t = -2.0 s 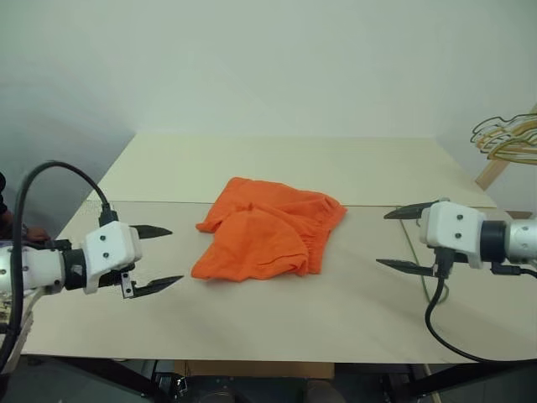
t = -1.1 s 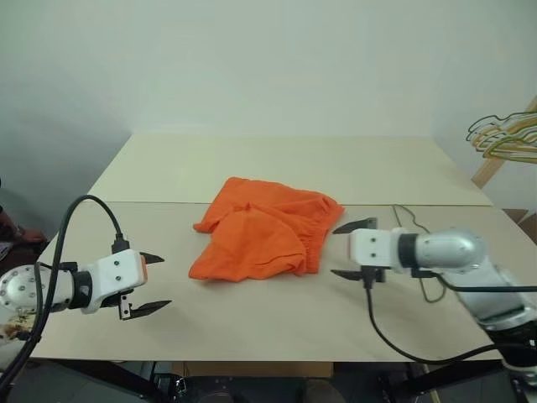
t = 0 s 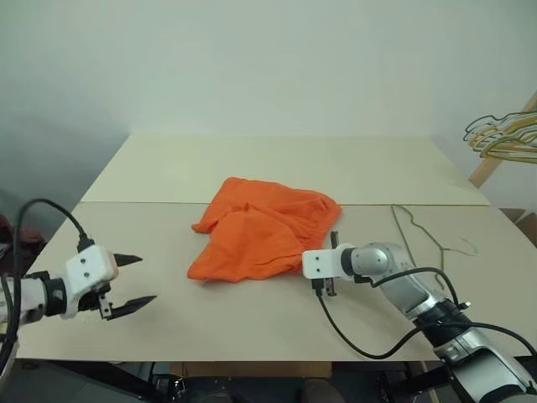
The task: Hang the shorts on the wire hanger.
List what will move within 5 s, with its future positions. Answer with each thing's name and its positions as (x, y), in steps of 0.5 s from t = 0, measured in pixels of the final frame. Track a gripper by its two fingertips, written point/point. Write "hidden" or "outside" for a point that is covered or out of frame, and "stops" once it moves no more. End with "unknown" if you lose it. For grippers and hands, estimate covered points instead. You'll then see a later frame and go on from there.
orange shorts: (265, 230) (260, 230) (258, 229) (261, 231) (261, 240) (266, 263) (273, 281) (275, 290) (273, 294) (265, 295) (263, 296)
green wire hanger: (425, 249) (421, 248) (417, 246) (417, 246) (420, 245) (420, 246) (421, 246) (425, 248) (422, 246) (408, 241) (405, 240)
left gripper: (143, 259)/(158, 296) (185, 259)/(190, 295) (198, 254)/(208, 282) (185, 261)/(185, 265) (164, 286)/(166, 291) (168, 322)/(169, 326) (178, 352)/(178, 364) (163, 325)/(155, 371) (190, 260)/(193, 309) (214, 256)/(216, 306) (227, 260)/(227, 312)
right gripper: (309, 259)/(307, 272) (305, 265)/(305, 269) (305, 265)/(305, 269) (309, 267)/(309, 270) (329, 274)/(329, 278) (347, 305)/(348, 309) (359, 318)/(362, 328) (365, 294)/(373, 331) (376, 247)/(388, 262) (386, 237)/(397, 247) (382, 250)/(393, 259)

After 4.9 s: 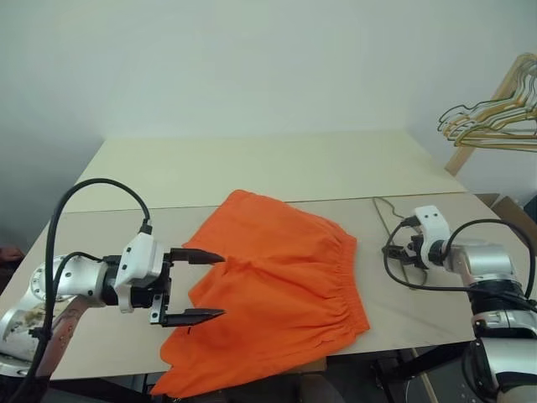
orange shorts: (263, 296) (263, 296) (264, 296) (265, 296) (266, 296) (266, 296) (266, 296) (264, 296) (269, 295) (275, 294) (278, 293)
green wire hanger: (405, 240) (405, 241) (400, 226) (346, 177) (293, 150) (279, 154) (277, 153) (228, 130) (230, 132) (232, 133) (242, 126)
left gripper: (226, 260)/(227, 312) (230, 259)/(231, 312) (231, 226)/(246, 264) (243, 179)/(267, 199) (248, 154)/(273, 159) (255, 144)/(258, 144) (250, 141)/(253, 141) (185, 114)/(190, 117) (184, 118)/(189, 120) (184, 121)/(188, 123) (188, 131)/(194, 134)
right gripper: (382, 249)/(394, 259) (382, 254)/(385, 258) (384, 249)/(386, 252) (342, 215)/(342, 218) (302, 200)/(301, 202) (294, 203)/(292, 207) (294, 199)/(282, 214) (309, 217)/(300, 242) (295, 218)/(289, 238) (282, 219)/(279, 234) (276, 222)/(275, 227)

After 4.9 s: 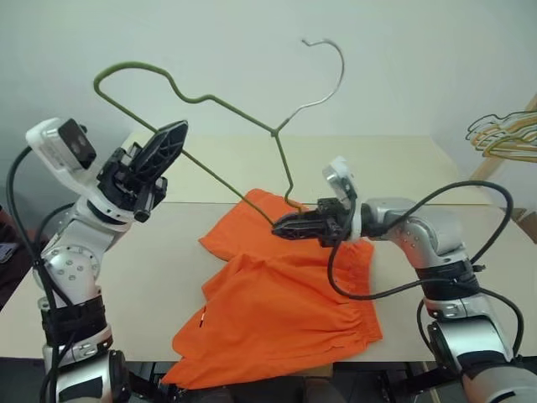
orange shorts: (278, 293) (278, 293) (277, 293) (276, 293) (275, 294) (276, 293) (275, 292) (277, 287) (283, 279) (288, 262) (283, 250)
green wire hanger: (233, 133) (278, 98) (333, 137) (386, 217) (438, 297) (435, 312) (404, 296) (385, 272) (380, 249) (375, 212) (351, 180)
left gripper: (184, 121)/(188, 123) (207, 171)/(218, 181) (221, 214)/(235, 235) (227, 228)/(238, 258) (234, 242)/(241, 282) (234, 244)/(242, 286) (233, 240)/(241, 281) (231, 239)/(240, 278) (231, 239)/(239, 279) (232, 216)/(242, 256) (244, 139)/(254, 183)
right gripper: (273, 226)/(272, 232) (289, 207)/(289, 210) (335, 233)/(334, 235) (397, 302)/(396, 305) (459, 372)/(458, 376) (460, 387)/(459, 390) (427, 364)/(427, 368) (402, 333)/(402, 337) (388, 307)/(388, 310) (380, 273)/(380, 276) (369, 242)/(369, 244)

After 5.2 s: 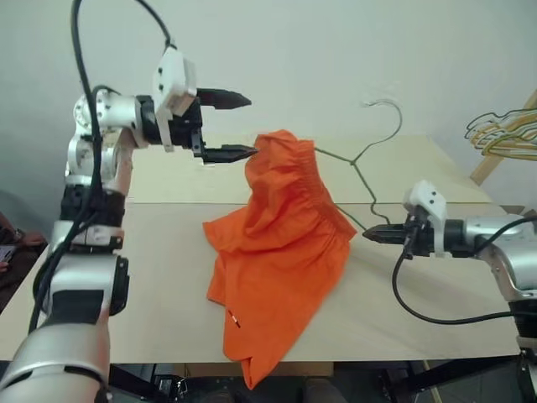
orange shorts: (279, 250) (268, 260) (267, 261) (265, 262) (264, 260) (257, 257) (258, 256) (259, 257) (271, 261) (290, 257) (296, 252)
green wire hanger: (336, 174) (302, 188) (299, 188) (298, 185) (294, 178) (287, 170) (287, 169) (284, 171) (277, 186) (276, 188) (279, 190)
left gripper: (252, 103)/(259, 150) (268, 146)/(261, 183) (266, 160)/(262, 187) (265, 166)/(264, 185) (258, 168)/(261, 180) (254, 162)/(257, 174) (254, 161)/(257, 173) (252, 163)/(254, 175) (247, 174)/(249, 185) (245, 177)/(246, 188) (248, 180)/(250, 190)
right gripper: (362, 233)/(362, 235) (341, 234)/(341, 237) (349, 226)/(346, 232) (363, 214)/(355, 224) (386, 211)/(373, 222) (345, 243)/(335, 250) (317, 234)/(314, 238) (322, 233)/(321, 235) (341, 234)/(341, 237) (353, 217)/(353, 219) (346, 198)/(344, 206)

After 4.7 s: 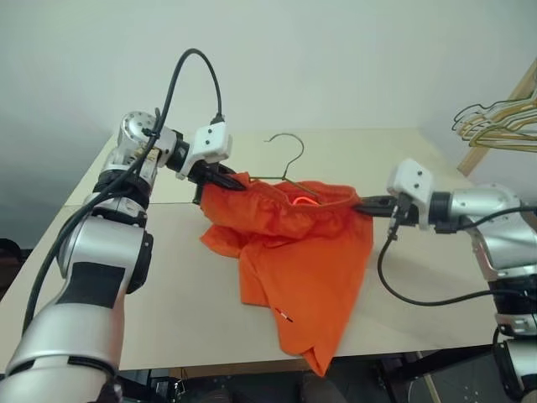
orange shorts: (294, 254) (296, 251) (298, 250) (299, 251) (303, 245) (318, 231) (352, 223) (399, 230) (459, 233) (493, 233) (500, 233)
green wire hanger: (277, 189) (281, 190) (286, 191) (290, 191) (299, 183) (329, 162) (387, 152) (456, 159) hidden hidden hidden
dark smartphone: hidden hidden hidden hidden hidden hidden hidden hidden (110, 174) (106, 175) (99, 178)
left gripper: (245, 179)/(247, 189) (250, 181)/(251, 191) (255, 183)/(257, 193) (260, 184)/(262, 194) (256, 172)/(258, 192) (244, 136)/(249, 170) (235, 114)/(248, 152) (235, 130)/(252, 169) (258, 135)/(275, 173) (274, 145)/(290, 183) (278, 153)/(294, 192)
right gripper: (352, 204)/(351, 208) (341, 194)/(340, 205) (336, 194)/(334, 207) (335, 200)/(330, 212) (340, 203)/(337, 208) (364, 192)/(363, 195) (410, 189)/(409, 193) (472, 200)/(471, 204) (515, 194)/(515, 197) outside outside

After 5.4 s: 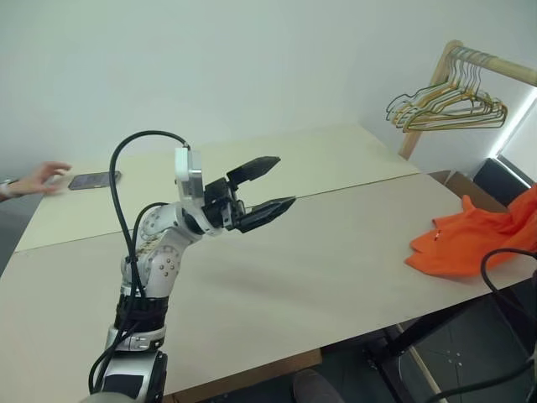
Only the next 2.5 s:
orange shorts: (503, 231) (503, 232) (503, 234) (502, 237) (502, 240) (498, 244)
left gripper: (281, 159)/(296, 197) (281, 161)/(297, 200) (282, 162)/(297, 203) (283, 163)/(296, 207) (283, 165)/(296, 209) (245, 175)/(261, 215)

